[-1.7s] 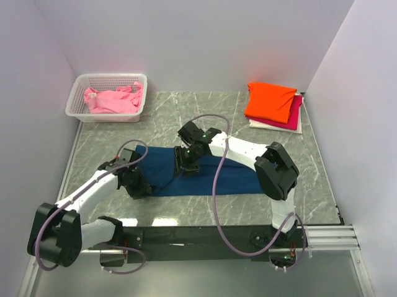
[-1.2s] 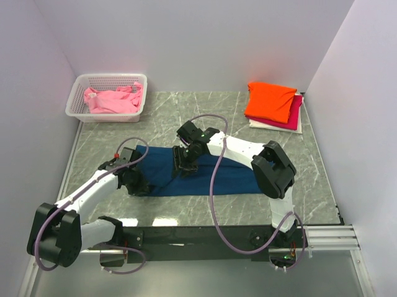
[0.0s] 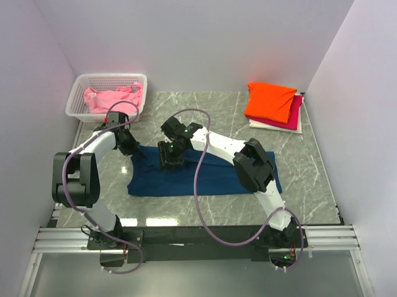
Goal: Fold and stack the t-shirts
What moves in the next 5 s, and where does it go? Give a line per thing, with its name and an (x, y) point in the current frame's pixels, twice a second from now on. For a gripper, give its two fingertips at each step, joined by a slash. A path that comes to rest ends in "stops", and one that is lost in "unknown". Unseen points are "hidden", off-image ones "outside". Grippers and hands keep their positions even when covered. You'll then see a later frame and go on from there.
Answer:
robot's left gripper: (139, 152)/(139, 152) (140, 151)/(140, 151) (141, 151)/(141, 151) (140, 148)/(140, 148) (140, 160)/(140, 160) (141, 176)/(141, 176) (148, 190)/(148, 190) (136, 185)/(147, 178) (154, 164)/(163, 158) (158, 167)/(168, 161) (158, 167)/(168, 162)
robot's right gripper: (160, 171)/(167, 171) (158, 169)/(165, 169) (160, 168)/(162, 168) (163, 166)/(163, 166) (173, 169)/(173, 169) (180, 175)/(180, 175) (188, 185)/(188, 185) (188, 183)/(195, 182) (219, 156)/(227, 157) (234, 157)/(241, 158) (261, 161)/(268, 165)

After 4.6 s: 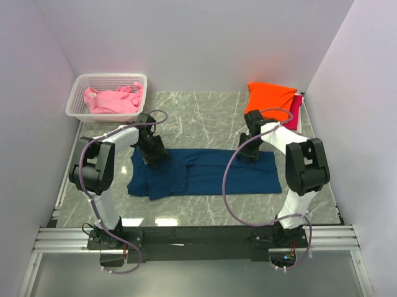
robot's left gripper: (159, 167)/(168, 161) (158, 167)/(168, 162) (158, 167)/(168, 162) (158, 167)/(168, 162) (158, 167)/(168, 162) (158, 167)/(168, 162) (158, 167)/(168, 162) (157, 167)/(167, 162) (156, 162)/(167, 158) (157, 156)/(168, 151) (160, 167)/(170, 162)
robot's right gripper: (239, 160)/(246, 162) (265, 162)/(272, 166) (268, 170)/(274, 173) (270, 169)/(275, 172) (273, 167)/(276, 169) (275, 166)/(278, 168) (276, 166)/(276, 166) (279, 166)/(279, 166) (275, 163)/(279, 165) (244, 145)/(249, 146) (237, 157)/(241, 158)

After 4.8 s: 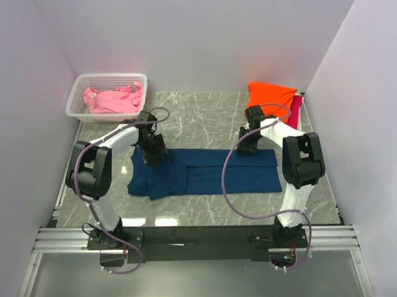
navy blue t-shirt: (202, 173) (203, 171) (204, 171) (204, 171) (204, 171) (204, 170) (201, 163) (198, 153) stops
robot's left gripper: (158, 166)/(169, 161) (162, 166)/(172, 161) (173, 144)/(183, 140) (178, 127)/(190, 124) (172, 138)/(184, 134) (171, 145)/(183, 140) (179, 130)/(190, 125) (184, 119)/(194, 114) (184, 120)/(194, 116) (177, 125)/(190, 121) (161, 160)/(175, 156)
robot's right gripper: (237, 154)/(242, 155) (237, 164)/(241, 165) (232, 178)/(237, 180) (232, 180)/(237, 182) (228, 185)/(233, 186) (223, 190)/(228, 190) (210, 190)/(214, 190) (203, 182)/(208, 182) (204, 176)/(209, 176) (218, 202)/(224, 202) (220, 207)/(226, 207)

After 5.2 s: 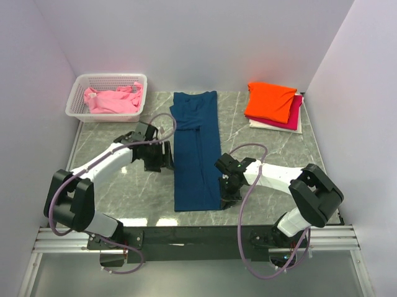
navy blue t-shirt: (198, 152) (198, 152) (198, 152) (198, 153) (198, 153) (198, 149) (198, 143) (198, 138) (198, 135) (198, 132) (197, 131)
robot's left gripper: (161, 171)/(175, 169) (163, 201)/(174, 198) (168, 209)/(179, 206) (173, 210)/(180, 208) (180, 210)/(180, 210) (184, 196)/(184, 196) (184, 184)/(184, 184) (181, 167)/(181, 167) (176, 154)/(176, 154) (177, 147)/(177, 147) (177, 141)/(177, 141)
robot's right gripper: (221, 207)/(223, 207) (222, 207)/(222, 207) (222, 207)/(222, 207) (223, 208)/(223, 208) (227, 207)/(227, 207) (231, 195)/(231, 195) (227, 179)/(227, 179) (220, 162)/(220, 162) (217, 146)/(217, 146) (218, 143)/(218, 143) (220, 139)/(220, 139)

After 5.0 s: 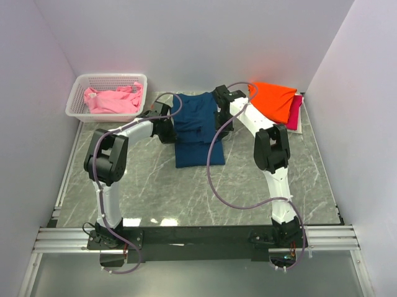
navy blue t-shirt: (197, 131) (197, 131) (197, 131) (197, 131) (198, 131) (197, 140) stops
robot's left gripper: (177, 141)/(177, 141) (170, 137)/(180, 132) (181, 149)/(192, 144) (193, 159)/(204, 155) (197, 160)/(208, 158) (191, 170)/(203, 168) (183, 160)/(198, 156) (168, 169)/(182, 162) (166, 176)/(178, 168) (166, 176)/(178, 168) (168, 178)/(176, 173)
robot's right gripper: (220, 139)/(220, 139) (215, 134)/(222, 135) (214, 141)/(220, 142) (208, 147)/(214, 147) (205, 139)/(211, 140) (208, 128)/(214, 130) (222, 146)/(228, 148) (222, 166)/(228, 168) (219, 170)/(225, 172) (219, 175)/(222, 176) (220, 176)/(220, 176)

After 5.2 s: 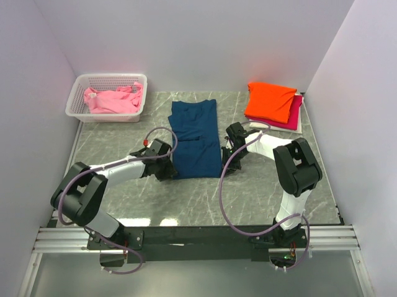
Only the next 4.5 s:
navy blue t-shirt: (196, 140) (196, 140) (198, 146) (200, 154) (202, 161) (202, 157) (202, 154) (200, 152) (199, 149) (198, 149)
robot's left gripper: (171, 177)/(176, 174) (174, 176)/(176, 176) (174, 175)/(174, 175) (177, 178)/(177, 178) (178, 186)/(178, 186) (177, 173)/(177, 173) (174, 156)/(174, 156) (172, 143)/(172, 143) (171, 135)/(171, 135) (171, 136)/(171, 136)
robot's right gripper: (220, 176)/(220, 176) (220, 176)/(220, 176) (223, 176)/(223, 176) (232, 175)/(232, 175) (241, 185)/(241, 185) (236, 163)/(236, 163) (231, 147)/(231, 147) (226, 131)/(226, 131) (222, 127)/(222, 127) (221, 129)/(221, 129)

